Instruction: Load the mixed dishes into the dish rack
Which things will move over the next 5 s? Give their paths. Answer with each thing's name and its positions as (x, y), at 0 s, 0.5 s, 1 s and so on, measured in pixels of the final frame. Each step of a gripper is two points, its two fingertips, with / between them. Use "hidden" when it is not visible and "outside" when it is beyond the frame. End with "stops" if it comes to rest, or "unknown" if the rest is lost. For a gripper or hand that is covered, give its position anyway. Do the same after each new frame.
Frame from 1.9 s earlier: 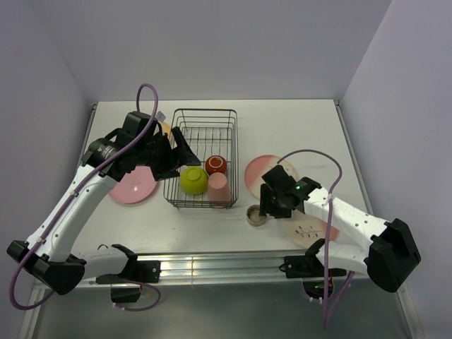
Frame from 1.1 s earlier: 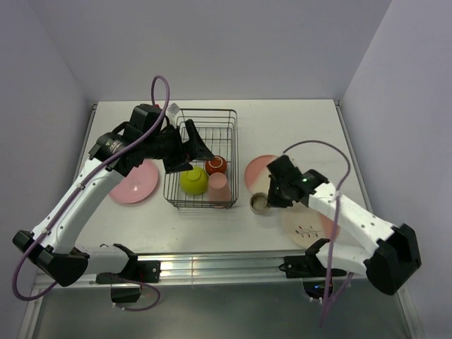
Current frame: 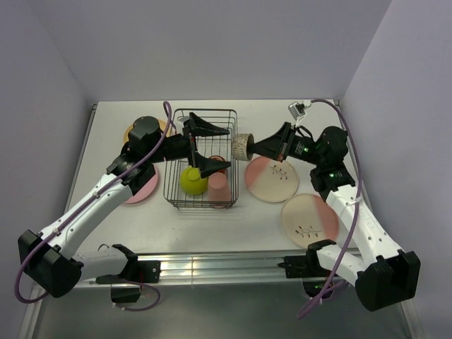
small speckled cup: (242, 147) (234, 147) (229, 149) (218, 151) (186, 158) (177, 186) (180, 188) (183, 189) (186, 190) (187, 193) (188, 195)
robot's left gripper: (230, 163)/(229, 133) (231, 163)/(231, 133) (232, 158)/(230, 132) (226, 161)/(224, 140) (176, 163)/(186, 147) (168, 189)/(185, 180) (174, 188)/(191, 182) (180, 190)/(197, 186) (178, 192)/(195, 189) (177, 190)/(196, 186) (171, 186)/(195, 177)
robot's right gripper: (248, 147)/(248, 147) (238, 145)/(238, 145) (232, 147)/(232, 147) (229, 150)/(228, 151) (244, 146)/(257, 150) (250, 154)/(264, 158) (255, 159)/(270, 162) (260, 168)/(275, 172) (266, 185)/(283, 189) (268, 189)/(286, 193) (271, 188)/(289, 196)

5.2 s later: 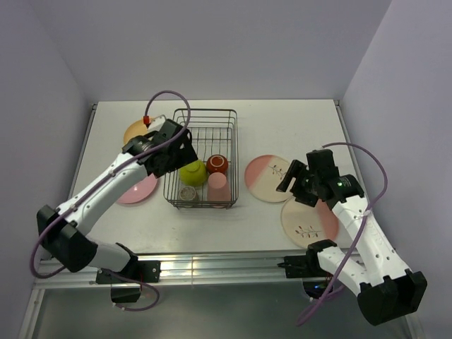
pink and cream plate with twig pattern: (272, 179) (272, 179) (272, 179) (271, 179) (271, 172) (272, 166) (276, 164) (276, 166) stops
robot's left gripper: (167, 170)/(191, 159) (178, 182)/(200, 175) (178, 190)/(197, 187) (189, 194)/(208, 192) (215, 182)/(236, 182) (240, 187)/(262, 190) (258, 194)/(278, 191) (263, 192)/(284, 184) (263, 198)/(283, 188) (267, 194)/(284, 181) (266, 192)/(283, 178)
robot's right gripper: (278, 189)/(296, 199) (283, 196)/(300, 206) (288, 170)/(305, 179) (287, 179)/(297, 183) (290, 177)/(290, 177) (294, 175)/(294, 175) (296, 176)/(296, 176) (297, 175)/(297, 175) (296, 175)/(296, 175) (295, 177)/(295, 177) (296, 179)/(296, 179)

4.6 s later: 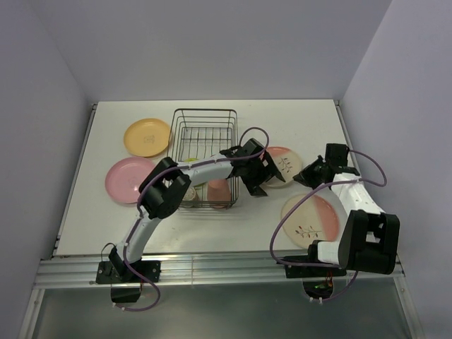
pink and cream plate with twig pattern: (278, 167) (279, 168) (282, 168) (285, 169) (287, 168) (286, 165) (288, 163) (292, 160) (296, 156) (291, 151) (275, 135)
robot's left gripper: (266, 194)/(283, 180) (266, 191)/(282, 177) (269, 189)/(283, 174) (271, 187)/(283, 174) (275, 181)/(278, 176) (277, 174)/(279, 172) (279, 172)/(281, 169) (282, 171)/(284, 168) (281, 167)/(282, 165) (273, 168)/(275, 165) (258, 163)/(260, 161)
robot's right gripper: (295, 178)/(295, 178) (296, 181)/(296, 181) (298, 180)/(298, 180) (300, 183)/(300, 183) (302, 183)/(302, 183) (298, 178)/(304, 189) (300, 174)/(311, 189) (299, 175)/(309, 193) (298, 173)/(305, 191) (303, 156)/(304, 165) (284, 137)/(285, 139)

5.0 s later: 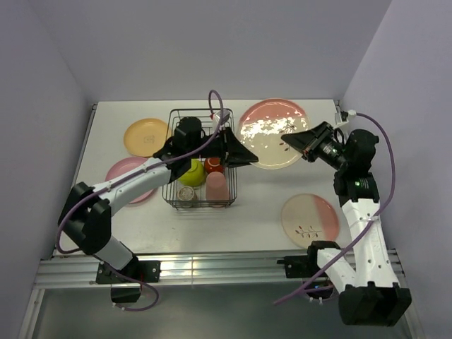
pink and cream plate with twig pattern: (273, 133) (247, 131) (231, 112) (225, 109) (226, 116) (222, 123) (221, 129) (224, 132) (227, 132) stops
robot's left gripper: (256, 162)/(257, 160) (198, 155)/(214, 145) (141, 153)/(160, 141) (150, 172)/(171, 161) (152, 173)/(172, 163) (152, 174)/(173, 164) (152, 174)/(173, 165) (152, 177)/(173, 169) (153, 180)/(173, 171) (153, 182)/(174, 173) (161, 185)/(180, 179)
robot's right gripper: (282, 136)/(283, 138) (255, 129)/(257, 131) (232, 99)/(235, 99) (226, 108)/(229, 108) (224, 114)/(227, 113) (221, 124)/(223, 123) (220, 125)/(223, 125) (224, 130)/(226, 130) (225, 131)/(229, 131) (220, 135)/(242, 135) (238, 128)/(263, 133)

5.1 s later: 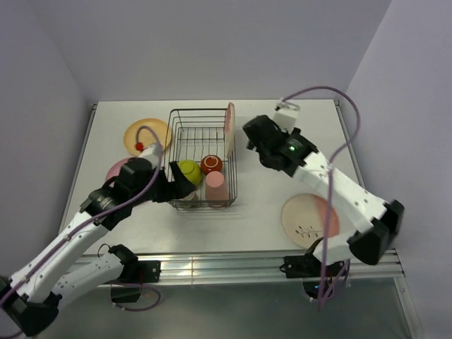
pink and cream plate with twig pattern: (310, 221) (310, 221) (302, 218) (296, 214) (296, 213) (296, 213) (296, 213) (296, 213) (293, 209) (283, 201) (279, 196)
robot's left gripper: (175, 190)/(195, 187) (231, 215)/(253, 223) (240, 223)/(260, 232) (244, 229)/(264, 238) (260, 224)/(281, 231) (254, 210)/(274, 211) (258, 204)/(268, 204) (268, 199)/(268, 199) (265, 197)/(265, 197) (250, 187)/(250, 187) (255, 180)/(255, 180)
robot's right gripper: (260, 140)/(281, 146) (292, 202)/(292, 202) (283, 210)/(283, 210) (282, 176)/(283, 176) (304, 163)/(320, 174) (312, 174)/(329, 186) (318, 175)/(336, 187) (322, 175)/(339, 187) (308, 179)/(332, 191) (294, 183)/(318, 193) (276, 183)/(302, 188)

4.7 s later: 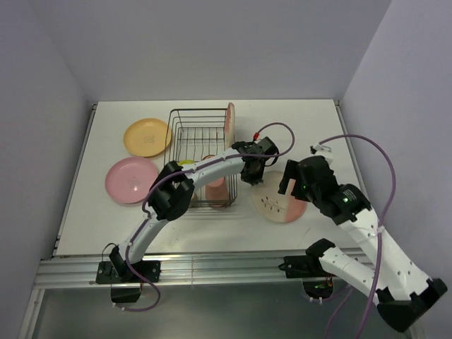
robot's left gripper: (254, 183)/(254, 183) (254, 181)/(254, 181) (255, 178)/(255, 178) (255, 177)/(255, 177) (254, 179)/(254, 179) (253, 182)/(253, 182) (254, 181)/(254, 181) (255, 180)/(255, 180) (256, 181)/(256, 181) (260, 176)/(260, 176) (248, 170)/(269, 173)
robot's right gripper: (282, 184)/(307, 190) (268, 189)/(293, 191) (253, 200)/(279, 199) (251, 205)/(276, 208) (244, 209)/(268, 207) (250, 209)/(273, 207) (253, 210)/(275, 208) (258, 207)/(279, 207) (262, 206)/(275, 206) (265, 204)/(271, 204) (267, 203)/(271, 202)

